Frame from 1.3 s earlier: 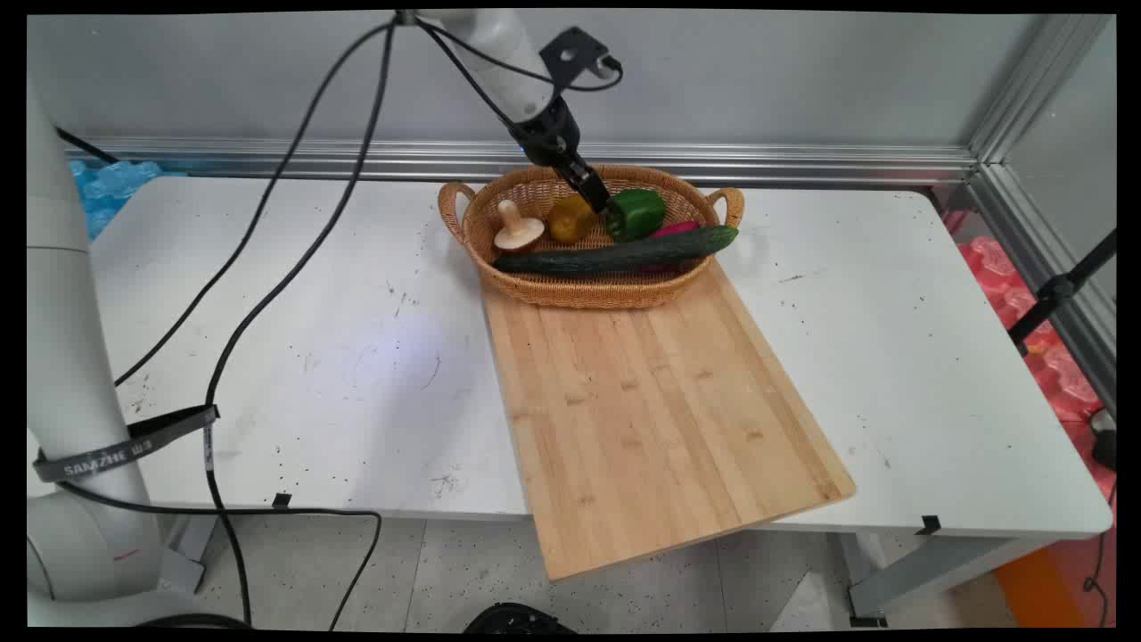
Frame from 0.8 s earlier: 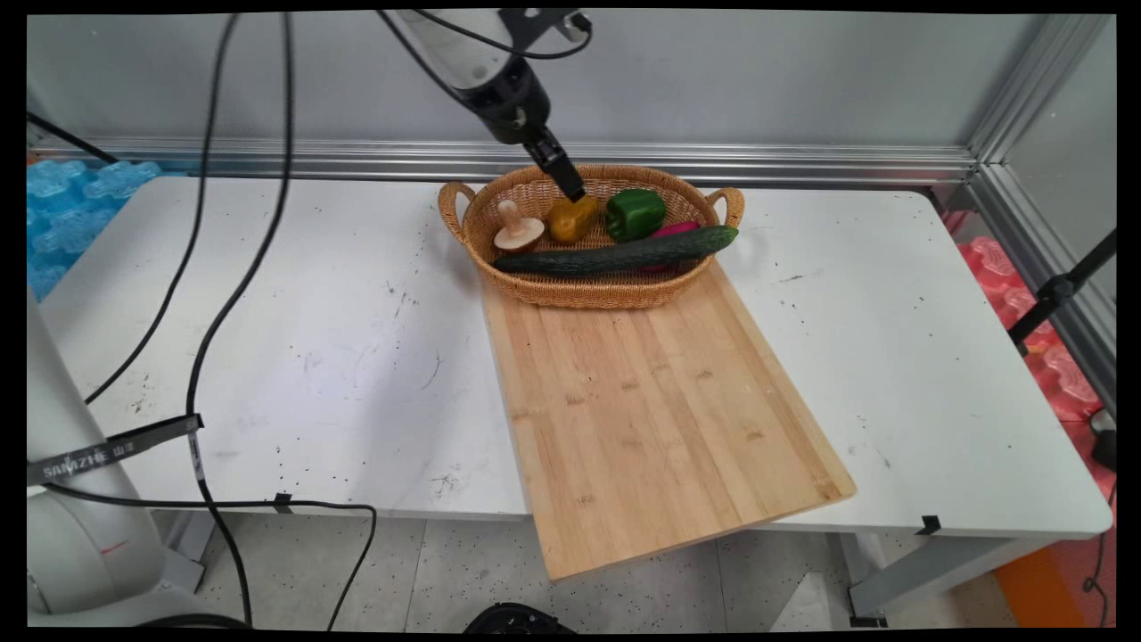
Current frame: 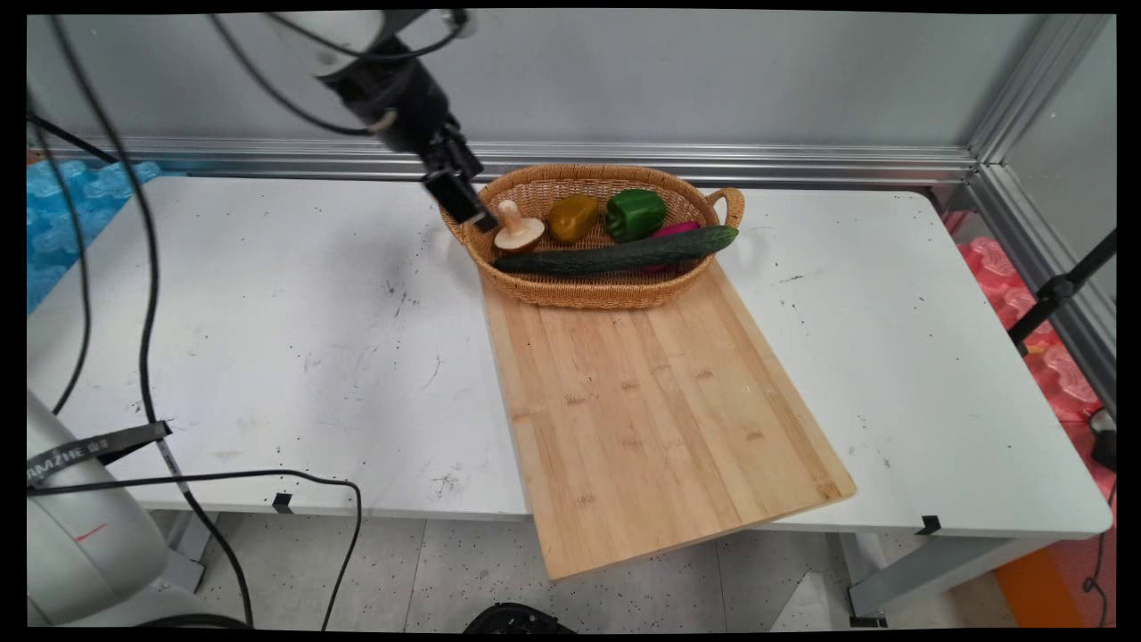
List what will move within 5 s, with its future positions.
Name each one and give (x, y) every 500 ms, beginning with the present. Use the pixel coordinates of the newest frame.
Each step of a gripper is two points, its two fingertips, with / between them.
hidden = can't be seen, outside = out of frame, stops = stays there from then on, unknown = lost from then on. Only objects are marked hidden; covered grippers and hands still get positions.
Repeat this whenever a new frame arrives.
robot gripper: (488, 226)/(478, 169) (455, 228)/(457, 165) (433, 214)/(447, 148) (443, 169)/(464, 103) (447, 156)/(465, 91) (451, 143)/(466, 79) (462, 145)/(470, 80) (487, 167)/(486, 102) (521, 188)/(518, 127) (553, 217)/(551, 159) (579, 254)/(585, 202)

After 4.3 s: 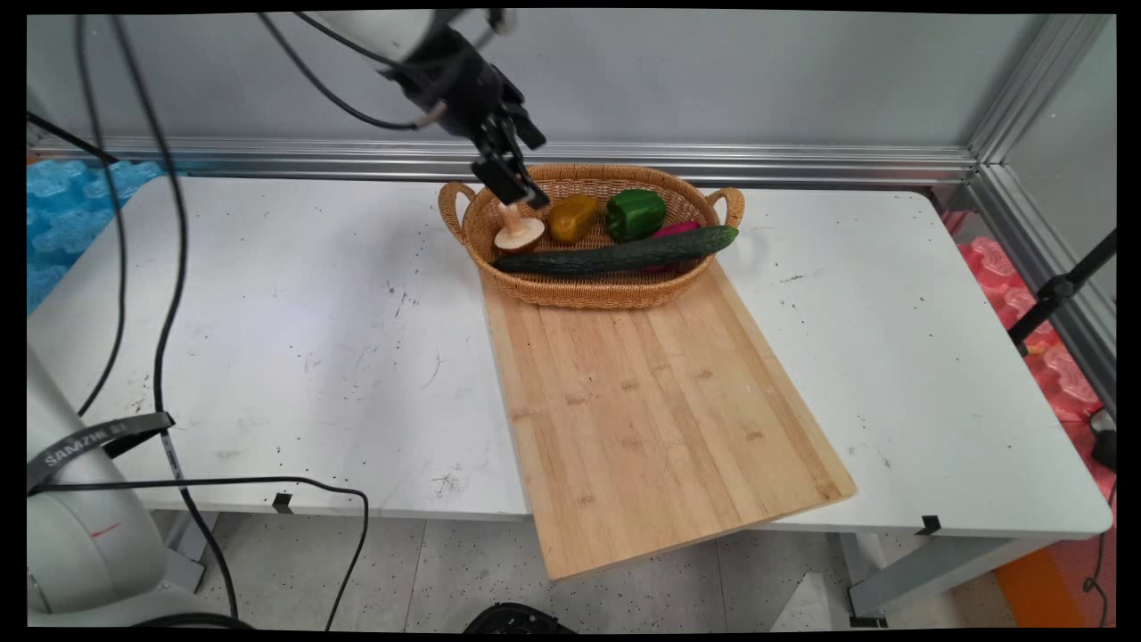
long green cucumber: (620, 255) (620, 255) (620, 255) (620, 255) (629, 233) (646, 205) (685, 178) (699, 196) (702, 250) (679, 291) (652, 329)
robot gripper: (544, 205)/(540, 144) (571, 242)/(574, 188) (591, 267)/(597, 222) (604, 276)/(606, 241) (615, 255)/(616, 224) (631, 227)/(630, 198) (664, 203)/(661, 174) (688, 222)/(682, 192) (707, 272)/(699, 240) (694, 309)/(679, 281) (676, 344)/(655, 320)

